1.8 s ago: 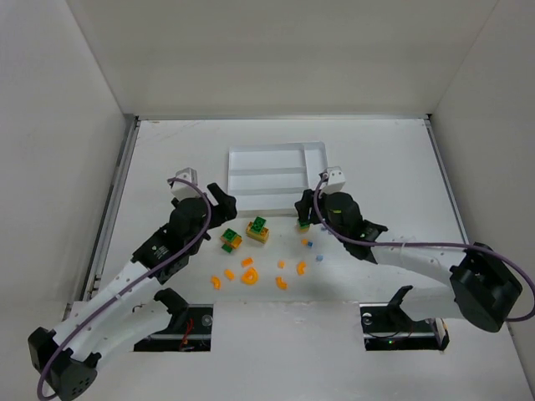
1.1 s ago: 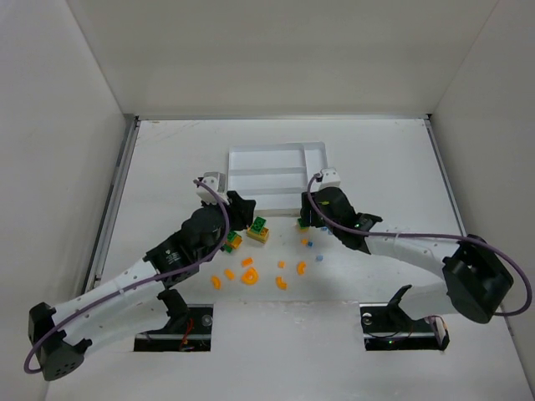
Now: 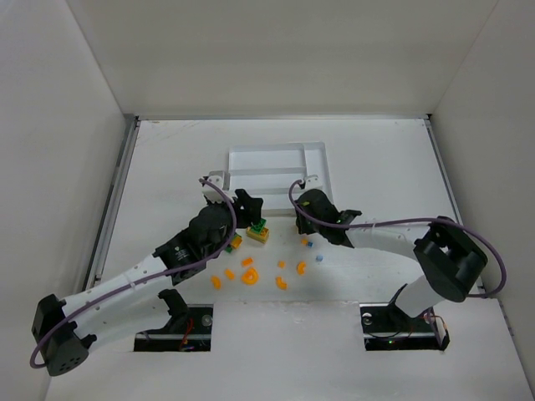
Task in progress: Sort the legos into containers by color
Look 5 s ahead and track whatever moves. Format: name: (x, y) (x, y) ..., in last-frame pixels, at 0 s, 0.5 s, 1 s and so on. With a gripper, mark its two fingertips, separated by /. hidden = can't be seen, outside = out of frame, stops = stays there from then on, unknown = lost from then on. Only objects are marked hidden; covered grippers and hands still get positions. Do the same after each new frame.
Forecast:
small green brick: hidden (282, 180) (274, 179) (267, 178) (265, 179) (262, 179) (260, 183) (271, 183) hidden hidden (286, 183)
small yellow brick: hidden (276, 180) (268, 180) (260, 179) (258, 179) (256, 180) (254, 185) (231, 187) (231, 194) (239, 203) (245, 206)
robot's left gripper: (243, 198)/(261, 198) (250, 193)/(263, 189) (255, 190)/(261, 183) (255, 184)/(259, 178) (251, 181)/(255, 174) (252, 179)/(254, 174) (250, 180)/(252, 176) (224, 183)/(226, 179) (231, 196)/(235, 193) (238, 204)/(243, 200) (238, 207)/(244, 203)
robot's right gripper: (299, 222)/(306, 220) (293, 184)/(299, 185) (275, 176)/(276, 178) (267, 175)/(268, 178) (267, 176)/(267, 179) (263, 176)/(263, 180) (263, 177)/(262, 181) (273, 180)/(272, 184) (281, 171)/(286, 174) (285, 177)/(292, 177) (281, 175)/(291, 175)

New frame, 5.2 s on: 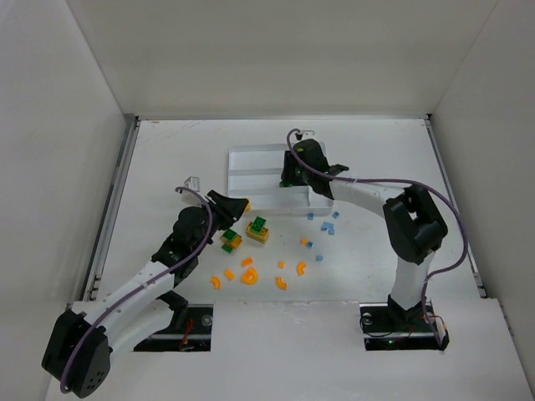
small yellow brick: (246, 206) (254, 181) hidden hidden (261, 161) stops
rectangular green brick: (258, 224) (258, 224) (258, 224) (258, 224) (258, 224) hidden hidden hidden hidden hidden (296, 179)
long yellow brick: (257, 231) (257, 231) (257, 231) (257, 231) (257, 231) (257, 231) (257, 231) (257, 231) (261, 224) (274, 205) (290, 180)
flat green plate: (257, 233) (257, 233) (257, 233) (257, 233) (257, 233) hidden hidden hidden (262, 222) (271, 207) (285, 183)
yellow brick with black stripes: (257, 236) (257, 236) (257, 236) (257, 236) (257, 236) (257, 236) (257, 236) (257, 236) (259, 229) (268, 209) (280, 185)
robot's left gripper: (239, 203)/(246, 200) (246, 179)/(254, 175) (243, 158)/(252, 154) (241, 159)/(253, 154) (233, 164)/(248, 157) (220, 191)/(234, 183) (216, 195)/(230, 187) (215, 195)/(228, 186) (215, 195)/(228, 187) (239, 195)/(256, 188) (260, 193)/(273, 186)
robot's right gripper: (283, 176)/(294, 176) (306, 193)/(307, 193) (302, 195)/(305, 195) (291, 200)/(299, 200) (260, 226)/(277, 214) (249, 235)/(266, 220) (247, 230)/(264, 217) (249, 229)/(264, 217) (252, 228)/(264, 219) (282, 193)/(294, 191) (293, 175)/(297, 180)

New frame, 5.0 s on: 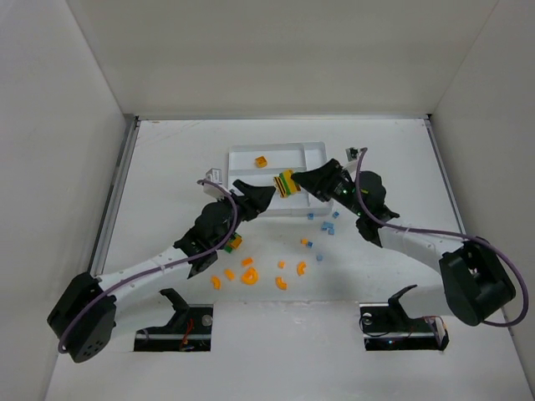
rectangular green brick: (297, 180) (292, 171) (287, 174) (284, 174) (284, 173) (283, 174) hidden (269, 179) (269, 183) hidden hidden
long yellow brick: (291, 181) (286, 172) (280, 174) (276, 173) (260, 171) (253, 181) (250, 191) (249, 196) (246, 196) (249, 195) (252, 195)
flat green plate: (285, 184) (280, 174) (274, 175) (270, 175) (255, 173) (248, 182) (245, 193) (244, 198) (241, 197) (244, 197) (247, 196)
yellow brick with black stripes: (280, 186) (275, 176) (268, 177) (264, 177) (248, 176) (242, 185) (238, 195) (238, 199) (235, 199) (237, 198) (240, 198)
robot's left gripper: (260, 193)/(273, 187) (264, 184)/(273, 178) (264, 178)/(269, 173) (261, 176)/(264, 173) (243, 173)/(246, 170) (237, 185)/(241, 182) (234, 194)/(237, 191) (234, 199)/(238, 195) (232, 198)/(235, 194) (234, 195)/(235, 191) (238, 197)/(239, 193)
robot's right gripper: (292, 176)/(297, 181) (290, 167)/(290, 174) (284, 168)/(282, 177) (282, 168)/(278, 177) (287, 166)/(283, 175) (277, 161)/(284, 168) (266, 176)/(278, 178) (264, 171)/(277, 174) (271, 183)/(285, 186) (268, 176)/(271, 185) (260, 182)/(260, 189)

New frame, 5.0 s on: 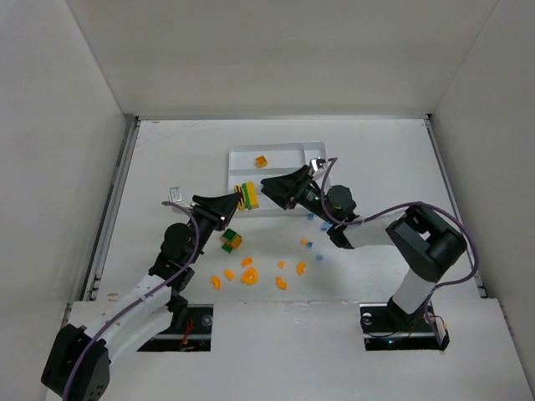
long yellow brick: (252, 195) (252, 195) (254, 195) (255, 196) (257, 197) (272, 186) (280, 173) (284, 163) (285, 159) stops
robot's left gripper: (237, 197)/(239, 192) (238, 197)/(239, 192) (237, 196)/(238, 191) (238, 197)/(240, 192) (239, 198)/(241, 194) (226, 192)/(228, 188) (231, 195)/(233, 190) (236, 201)/(238, 197) (240, 204)/(242, 200) (244, 204)/(247, 199) (245, 200)/(246, 196)
robot's right gripper: (262, 181)/(262, 188) (251, 186)/(253, 191) (257, 186)/(262, 191) (251, 192)/(253, 194) (256, 194)/(258, 195) (277, 181)/(279, 183) (279, 157)/(285, 159) (283, 161)/(291, 162) (279, 154)/(292, 159) (284, 173)/(296, 179) (261, 195)/(265, 200)

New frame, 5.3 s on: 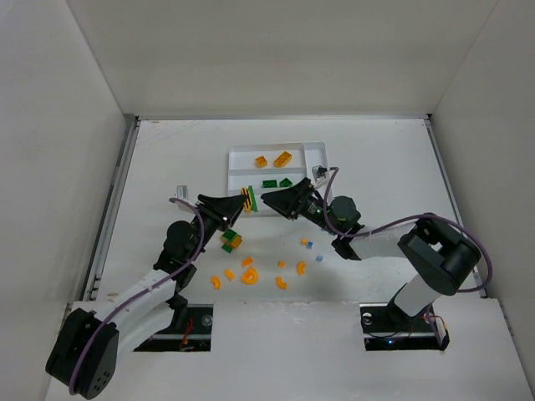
flat green plate: (252, 199) (253, 199) (253, 199) (259, 195) (265, 190) (258, 193) (252, 194) (252, 194) (254, 194) (253, 193) (250, 191)
yellow brick with black stripes: (247, 200) (247, 200) (248, 200) (253, 197) (260, 194) (253, 197) (247, 198) (248, 199) (250, 200) (249, 198) (246, 197)
robot's right gripper: (262, 196)/(263, 200) (256, 202)/(257, 206) (253, 202)/(254, 204) (261, 201)/(262, 203) (268, 194)/(270, 195) (257, 196)/(258, 199) (255, 196)/(255, 199) (259, 194)/(258, 197) (260, 194)/(260, 197) (277, 174)/(277, 177) (265, 190)/(269, 193)

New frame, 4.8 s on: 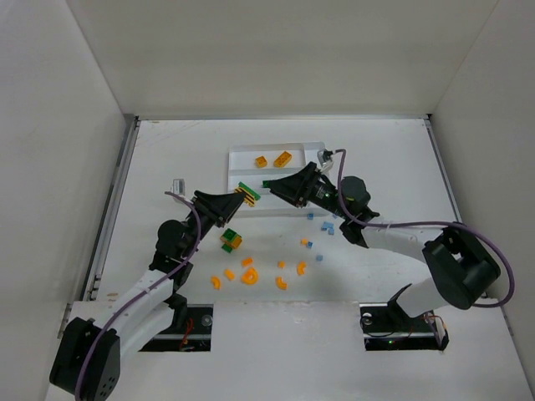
flat green plate: (249, 190) (251, 192) (251, 192) (254, 195) (273, 170) (270, 178) (259, 171) (253, 175) (249, 179) stops
yellow brick with black stripes: (246, 196) (247, 199) (248, 199) (252, 201) (256, 210) (248, 204) (239, 196) (241, 191) (242, 185) (246, 170) (245, 161)
robot's left gripper: (243, 195)/(244, 192) (246, 198)/(247, 194) (246, 197)/(247, 194) (250, 202)/(250, 199) (253, 210)/(255, 207) (246, 203)/(247, 201) (235, 197)/(237, 193) (228, 195)/(230, 190) (233, 191)/(236, 185) (241, 173)/(246, 166) (241, 164)/(245, 157)
robot's right gripper: (268, 184)/(271, 189) (258, 196)/(262, 198) (257, 197)/(259, 198) (262, 198)/(264, 199) (277, 175)/(280, 177) (273, 181)/(277, 183) (259, 174)/(265, 175) (248, 178)/(257, 178) (273, 183)/(278, 184) (298, 184)/(300, 184) (297, 184)/(300, 185)

